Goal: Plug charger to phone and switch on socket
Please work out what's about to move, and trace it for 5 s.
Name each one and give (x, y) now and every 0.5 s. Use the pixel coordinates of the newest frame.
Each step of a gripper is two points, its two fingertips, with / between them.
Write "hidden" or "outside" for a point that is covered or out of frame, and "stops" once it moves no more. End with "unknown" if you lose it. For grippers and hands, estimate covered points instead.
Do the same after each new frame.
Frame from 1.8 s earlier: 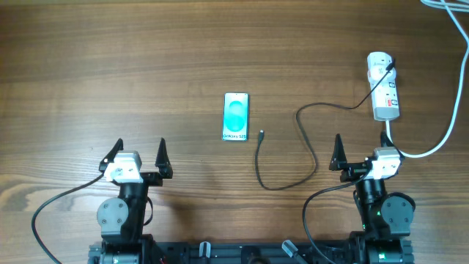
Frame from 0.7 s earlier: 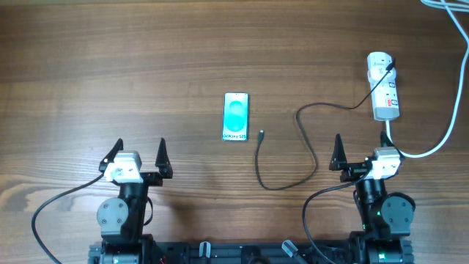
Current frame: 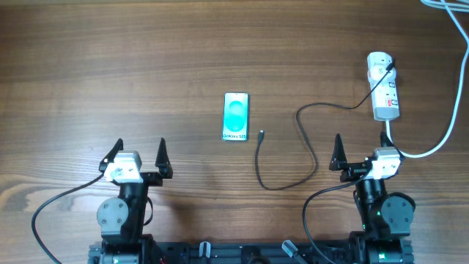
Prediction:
robot's left gripper: (122, 141)/(161, 140) (122, 141)/(161, 140) (131, 138)/(170, 142) (145, 134)/(189, 162) (143, 89)/(183, 106) (185, 106)/(221, 102) (197, 88)/(233, 85) (211, 99)/(245, 97) (216, 108)/(249, 108) (219, 107)/(251, 107) (218, 112)/(250, 112)

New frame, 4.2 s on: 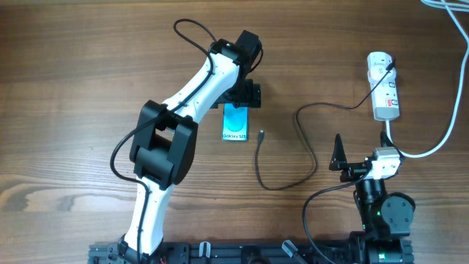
blue-screen Galaxy phone: (236, 117) (236, 117) (236, 117) (236, 117) (236, 117) (235, 122) (237, 117) (239, 99) (234, 71) (233, 65) (233, 65)
robot's left gripper: (218, 106)/(251, 107) (218, 112)/(250, 112) (218, 113)/(250, 113) (220, 116)/(252, 117) (225, 118)/(248, 118) (224, 125)/(246, 125) (222, 123)/(243, 114) (237, 100)/(248, 78) (231, 75)/(233, 49) stops

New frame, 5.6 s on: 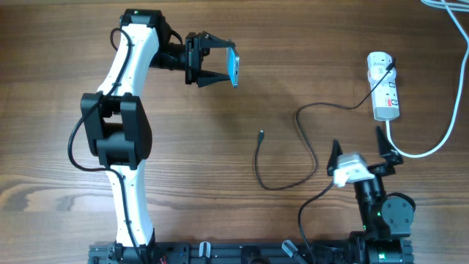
robot's right gripper: (336, 140)/(375, 127) (329, 143)/(325, 140) (327, 144)/(319, 144) (326, 144)/(318, 144) (329, 136)/(333, 138) (303, 158)/(322, 149) (303, 162)/(298, 165) (303, 162)/(298, 165) (301, 163)/(297, 167) (308, 152)/(321, 153) (339, 139)/(389, 124)

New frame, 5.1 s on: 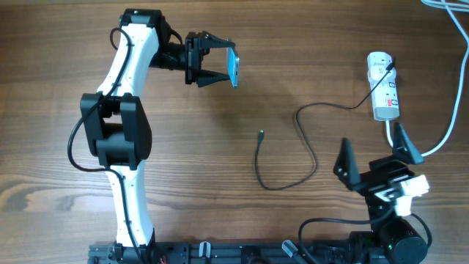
blue-screen Galaxy phone: (233, 65) (235, 66) (239, 68) (242, 69) hidden hidden hidden hidden hidden hidden hidden
robot's left gripper: (232, 74)/(233, 47) (232, 74)/(233, 47) (235, 77)/(238, 51) (241, 80)/(244, 54) (243, 80)/(246, 55) (243, 79)/(246, 53) (243, 79)/(246, 53) (243, 79)/(246, 53) (243, 79)/(246, 53) (243, 81)/(246, 52) (243, 81)/(246, 45)
robot's right gripper: (347, 137)/(395, 123) (361, 116)/(404, 113) (314, 89)/(342, 86) (256, 104)/(295, 98) (232, 79)/(267, 79) (234, 73)/(261, 73) (239, 67)/(257, 68) (240, 65)/(252, 66) (243, 65)/(249, 66) stops

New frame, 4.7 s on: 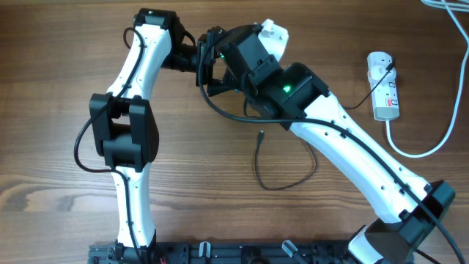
blue-screen Galaxy phone: hidden (239, 69) (238, 68) (237, 68) (224, 68) (207, 68) (192, 68) (187, 68) stops
robot's left gripper: (243, 84)/(247, 43) (244, 76)/(246, 50) (244, 69)/(245, 57) (244, 63)/(244, 62) (244, 65)/(244, 64) (215, 72)/(216, 72) (190, 69)/(190, 69) (184, 70)/(184, 70) stops
robot's right gripper: (246, 65)/(247, 66) (247, 66)/(247, 67) (250, 64)/(250, 65) (249, 62)/(250, 68) (265, 32)/(298, 65) (267, 101)/(311, 105) (262, 117)/(290, 123) (256, 137)/(275, 141) (257, 142)/(273, 146) (257, 144)/(267, 147) (259, 144)/(264, 146)

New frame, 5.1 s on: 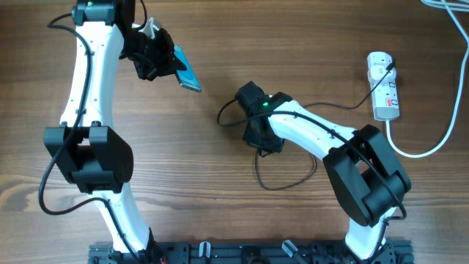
blue-screen Galaxy phone: (187, 68) (187, 69) (194, 65) (233, 59) (250, 58) (251, 60) stops
robot's left gripper: (183, 70)/(184, 70) (183, 71)/(184, 70) (193, 68)/(194, 67) (234, 56)/(234, 56) (253, 64)/(253, 63) (252, 67)/(252, 67) stops
robot's right gripper: (259, 144)/(264, 146) (260, 142)/(261, 142) (254, 139)/(254, 139) (246, 141)/(246, 141) (242, 124)/(243, 124) (249, 115)/(249, 115) (248, 115)/(248, 115) (246, 116)/(246, 116) stops

